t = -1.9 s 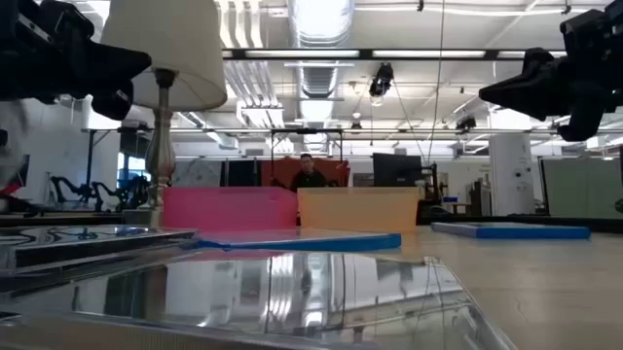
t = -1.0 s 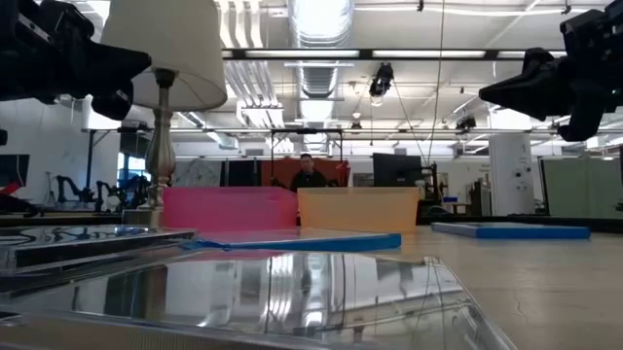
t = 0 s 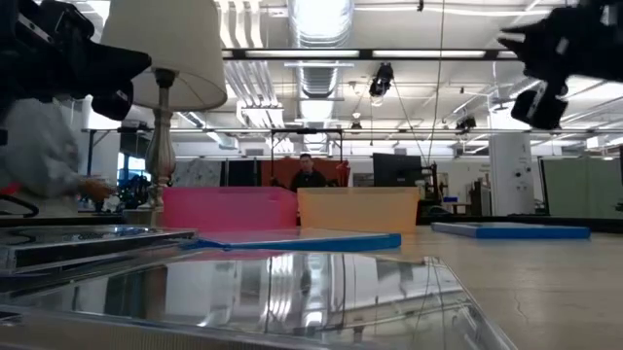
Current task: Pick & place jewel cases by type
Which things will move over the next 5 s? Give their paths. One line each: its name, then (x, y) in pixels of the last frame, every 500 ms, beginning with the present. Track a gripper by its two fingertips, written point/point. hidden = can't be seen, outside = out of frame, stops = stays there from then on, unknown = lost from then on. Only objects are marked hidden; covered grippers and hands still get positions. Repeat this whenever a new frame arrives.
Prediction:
blue plastic case: (510, 230) (510, 230) (510, 230) (510, 230) (510, 230) (510, 230) (510, 230) (506, 230) (493, 230) (469, 228) (451, 220)
orange plastic bin: (358, 210) (358, 210) (358, 210) (358, 210) (358, 210) (358, 210) (366, 210) (369, 208) (369, 210) (356, 210) (342, 210)
robot's left gripper: (147, 71)/(147, 71) (147, 73)/(147, 73) (153, 33)/(153, 33) (222, 1)/(222, 1) (371, 55)/(371, 55) (437, 125)/(437, 125) (469, 217)/(469, 217) (471, 215)/(477, 208) (480, 218)/(487, 211) (483, 221)/(490, 214) (490, 212)/(497, 205)
robot's right gripper: (494, 34)/(493, 38) (485, 131)/(487, 133) (552, 160)/(579, 163) (535, 176)/(578, 186) (533, 192)/(574, 199) (534, 231)/(576, 242) (527, 223)/(566, 232) (521, 226)/(556, 236) (540, 239)/(578, 248) (480, 218)/(509, 235) (446, 147)/(465, 170)

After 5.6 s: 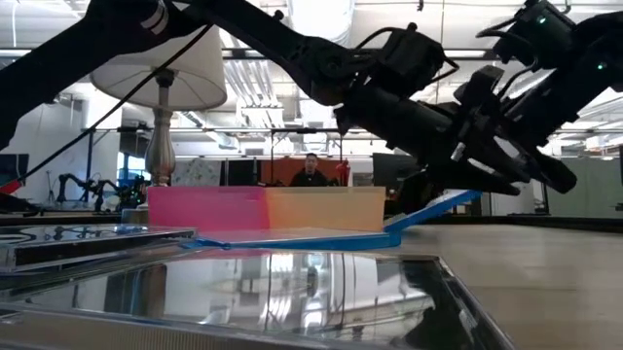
blue plastic case: (430, 210) (435, 229) (435, 229) (435, 230) (434, 231) (477, 233) (498, 233) (498, 233) (474, 234) (464, 234) (464, 234)
robot's left gripper: (520, 174)/(527, 165) (501, 162)/(509, 154) (388, 229)/(396, 226) (406, 184)/(414, 181) (367, 124)/(374, 121) (338, 140)/(345, 135) (407, 164)/(414, 157) (430, 216)/(438, 211) (391, 214)/(400, 212) (383, 208)/(392, 205) (394, 202)/(404, 199)
robot's right gripper: (450, 173)/(472, 193) (441, 149)/(461, 167) (474, 176)/(500, 188) (466, 198)/(491, 209) (434, 215)/(457, 226) (478, 220)/(508, 231) (536, 170)/(581, 177) (575, 217)/outside (548, 222)/(592, 238) (532, 213)/(572, 229) (525, 209)/(563, 226)

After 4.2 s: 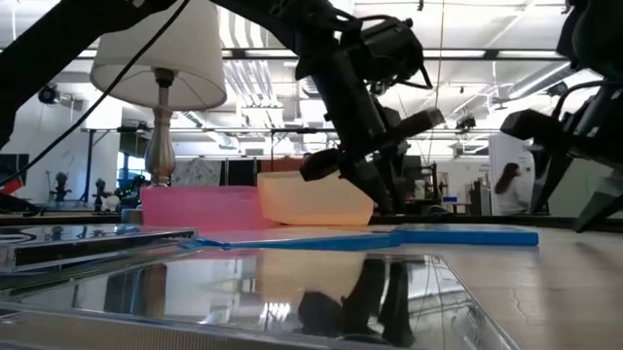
blue plastic case: (464, 234) (464, 234) (464, 234) (464, 234) (477, 234) (477, 234) (471, 222) (451, 203) (441, 203) (442, 217) (443, 230)
robot's left gripper: (390, 202)/(398, 199) (394, 194)/(402, 191) (395, 205)/(409, 199) (397, 212)/(418, 202) (401, 236)/(422, 224) (412, 238)/(434, 224) (413, 239)/(436, 226) (423, 234)/(446, 219) (433, 234)/(457, 218) (437, 202)/(460, 185) (431, 205)/(453, 189)
robot's right gripper: (536, 214)/(576, 230) (533, 213)/(572, 230) (517, 204)/(552, 222) (519, 209)/(555, 228) (512, 236)/(550, 258) (497, 229)/(533, 250) (487, 182)/(518, 206) (455, 122)/(478, 146) (452, 115)/(476, 135) (482, 197)/(510, 206) (459, 236)/(486, 245)

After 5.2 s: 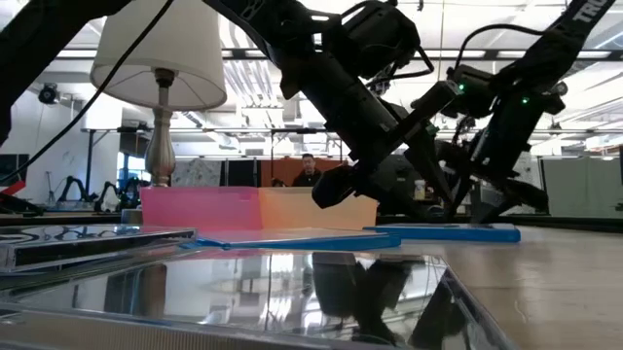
blue plastic case: (443, 232) (440, 235) (427, 202) (433, 196) (446, 187) (431, 151) (362, 138) (338, 188) (371, 217) (406, 227) (414, 227)
blue plastic case: (290, 239) (290, 239) (276, 239) stops
orange plastic bin: (317, 209) (317, 209) (317, 209) (317, 209) (317, 209) (317, 209) (317, 209) (321, 209) (362, 209) (400, 209) (405, 209)
jewel case with black patterned cover: (83, 245) (83, 245) (70, 243) stops
robot's left gripper: (429, 206)/(451, 190) (404, 245)/(427, 230) (394, 255)/(418, 240) (400, 251)/(423, 236) (394, 229)/(416, 216) (328, 118)/(345, 104) (256, 74)/(267, 57) (235, 65)/(246, 48) (238, 62)/(249, 46) (238, 62)/(249, 45) (197, 111)/(210, 101)
robot's right gripper: (454, 237)/(479, 246) (460, 225)/(483, 243) (429, 155)/(447, 184) (427, 160)/(446, 188) (433, 166)/(438, 175) (441, 113)/(441, 114) (349, 134)/(349, 135) (319, 191)/(323, 193) (383, 189)/(405, 194) (424, 150)/(446, 156) (327, 144)/(346, 155)

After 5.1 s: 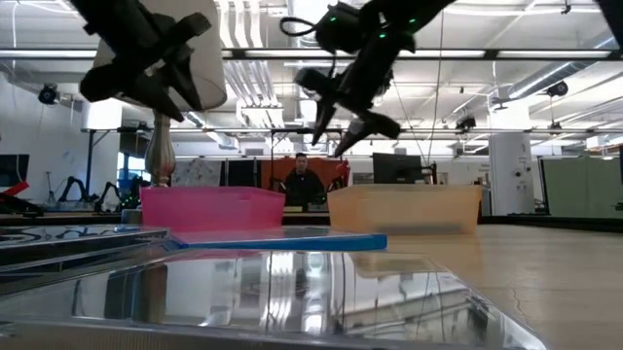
blue plastic case: (414, 227) (414, 227) (423, 227) (436, 227) (443, 227) stops
orange plastic bin: (405, 209) (405, 209) (414, 209) (425, 209) (431, 209) stops
pink plastic bin: (212, 210) (212, 210) (212, 210) (212, 210) (212, 210) (219, 210) (235, 210) (250, 208) (257, 206) (262, 208) (263, 209)
robot's left gripper: (182, 118)/(197, 108) (178, 108)/(193, 99) (179, 106)/(194, 98) (180, 105)/(194, 97) (183, 104)/(196, 95) (189, 99)/(202, 89) (189, 98)/(202, 88) (192, 97)/(204, 86) (192, 97)/(204, 87) (206, 84)/(217, 72) (207, 84)/(217, 71)
robot's right gripper: (312, 146)/(332, 156) (294, 186)/(315, 192) (312, 198)/(330, 200) (276, 168)/(296, 175) (255, 177)/(276, 186) (262, 204)/(284, 209) (296, 206)/(299, 206) (302, 200)/(302, 200) (317, 199)/(317, 199) (314, 180)/(334, 180) (347, 95)/(378, 101)

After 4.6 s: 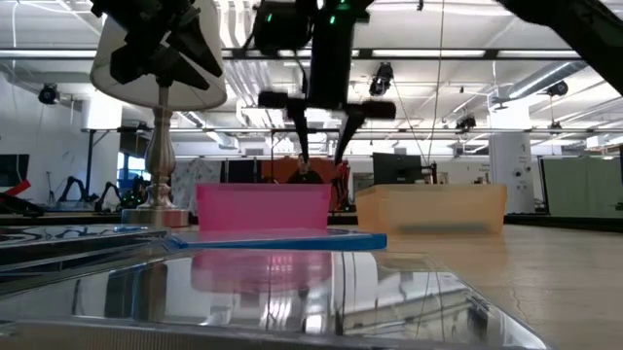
blue plastic case: (276, 239) (276, 239) (276, 239) (276, 239) (276, 239) (275, 239) (269, 239) (261, 233) (266, 168) (323, 159) (438, 100)
clear jewel case: (268, 299) (268, 299) (268, 299) (268, 299) (268, 299) (268, 299) (268, 299) (287, 302) stops
jewel case with black patterned cover: (70, 243) (70, 243) (70, 243) (68, 241) (58, 234) (51, 243) stops
robot's left gripper: (206, 84)/(217, 73) (209, 79)/(219, 64) (201, 89)/(213, 65) (153, 200)/(172, 186) (102, 237)/(118, 232) (140, 219)/(160, 211) (134, 271)/(154, 267) (129, 294)/(145, 295) (155, 288)/(172, 287) (184, 245)/(202, 239) (184, 130)/(203, 108)
robot's right gripper: (309, 163)/(335, 165) (368, 90)/(399, 97) (350, 148)/(387, 169) (348, 207)/(384, 228) (354, 218)/(389, 237) (339, 212)/(372, 231) (323, 251)/(355, 270) (312, 194)/(339, 223) (265, 128)/(292, 173) (297, 163)/(299, 166) (439, 87)/(440, 87)

